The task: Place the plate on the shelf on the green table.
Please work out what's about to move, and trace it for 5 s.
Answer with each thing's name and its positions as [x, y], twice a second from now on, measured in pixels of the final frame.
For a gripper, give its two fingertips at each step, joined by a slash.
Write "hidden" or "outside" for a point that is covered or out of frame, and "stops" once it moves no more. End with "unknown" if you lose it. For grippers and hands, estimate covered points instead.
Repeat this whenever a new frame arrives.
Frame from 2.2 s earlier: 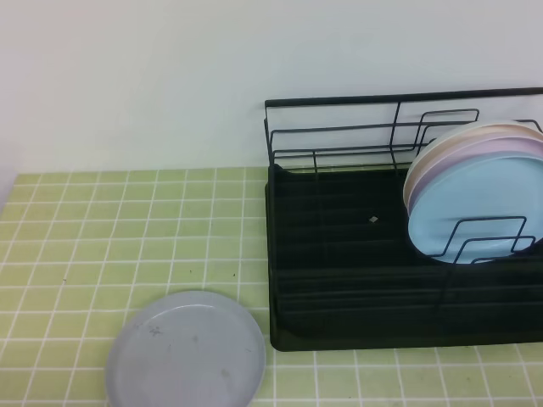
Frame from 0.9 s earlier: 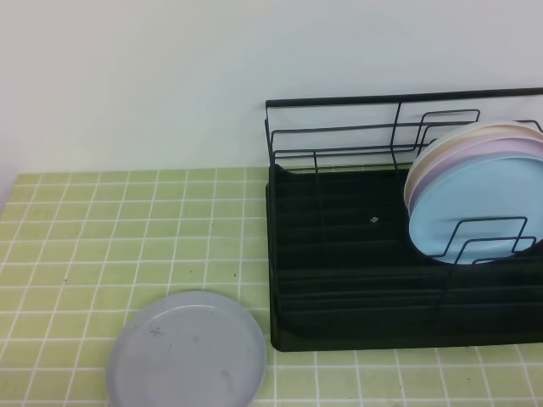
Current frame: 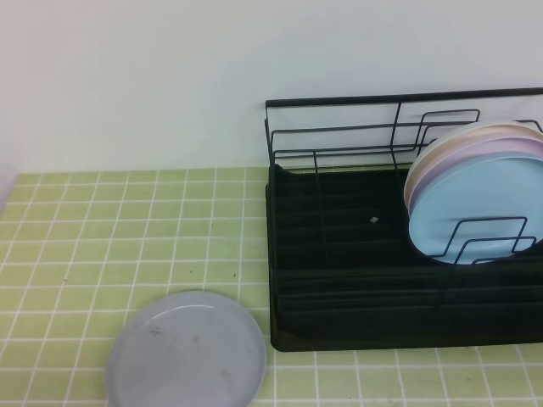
grey plate: [186, 356] [186, 356] [186, 356] [186, 356] [186, 356] [186, 356] [186, 356] [186, 356] [186, 356] [186, 356] [183, 306]
left gripper: outside outside outside [26, 371]/[43, 384] [31, 349]/[44, 365] [54, 322]/[56, 339] [91, 304]/[87, 321] [110, 304]/[104, 333] [124, 309]/[120, 337] [132, 314]/[132, 343] [120, 271]/[119, 293]
right gripper: outside outside outside outside outside outside [540, 346]/[541, 363] [536, 356]/[539, 380] [541, 365]/[541, 380] outside outside

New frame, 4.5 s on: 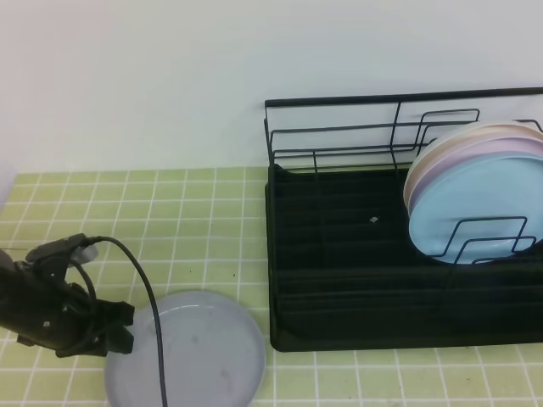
grey plate: [186, 356] [183, 306] [179, 256] [223, 246] [306, 286] [326, 299] [321, 301] [319, 304] [324, 303] [351, 293] [413, 250]
left gripper: [132, 314]/[132, 343] [120, 271]/[119, 293] [108, 228]/[107, 243] [139, 214]/[138, 225] [210, 240]/[207, 251] [229, 253]/[224, 264] [225, 254]/[220, 265] [224, 256]/[218, 267] [229, 259]/[223, 269] [253, 258]/[225, 271] [260, 241]/[208, 264]
right gripper: outside outside outside [525, 323]/[526, 345] [512, 287]/[512, 311] [505, 276]/[507, 304] [489, 269]/[494, 300] [443, 280]/[451, 309] [418, 282]/[432, 298] [428, 258]/[442, 272] [476, 199]/[487, 205]

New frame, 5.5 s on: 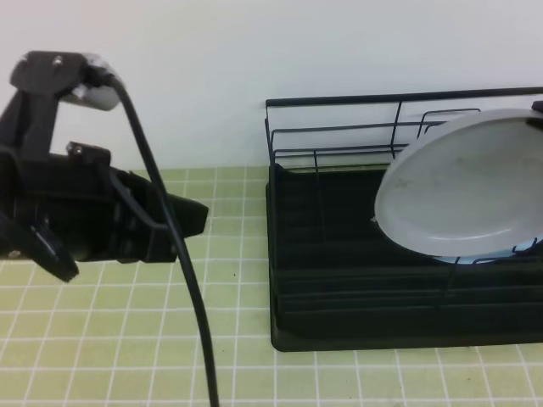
grey plate: [473, 182] [480, 178] [483, 181] [486, 199] [489, 216] [489, 227] stops
left gripper: [205, 218]/[176, 250] [198, 222]/[172, 256] [195, 220]/[171, 254] [195, 222]/[171, 255] [196, 224]/[171, 257] [197, 220]/[171, 257] [188, 216]/[161, 269] [167, 263]/[142, 329] [154, 318]/[133, 385] [120, 309]/[104, 388] [73, 321]/[62, 397]
right gripper: [528, 121]/[534, 107] [519, 123]/[524, 109] [513, 131]/[518, 115] [521, 143]/[527, 141] [530, 155]/[537, 167] [535, 162]/[541, 182] outside outside outside outside outside

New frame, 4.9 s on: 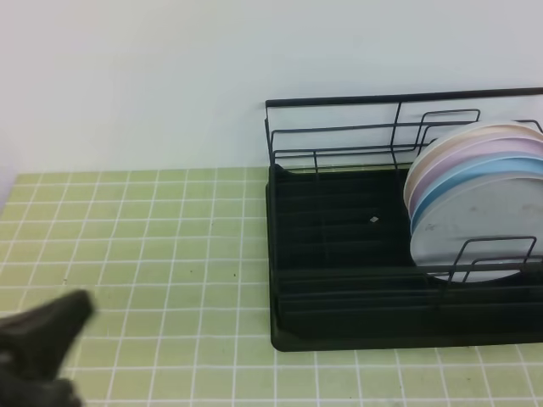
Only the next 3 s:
left gripper: [88, 303]/[76, 394] [12, 393]/[4, 405] outside outside outside outside outside

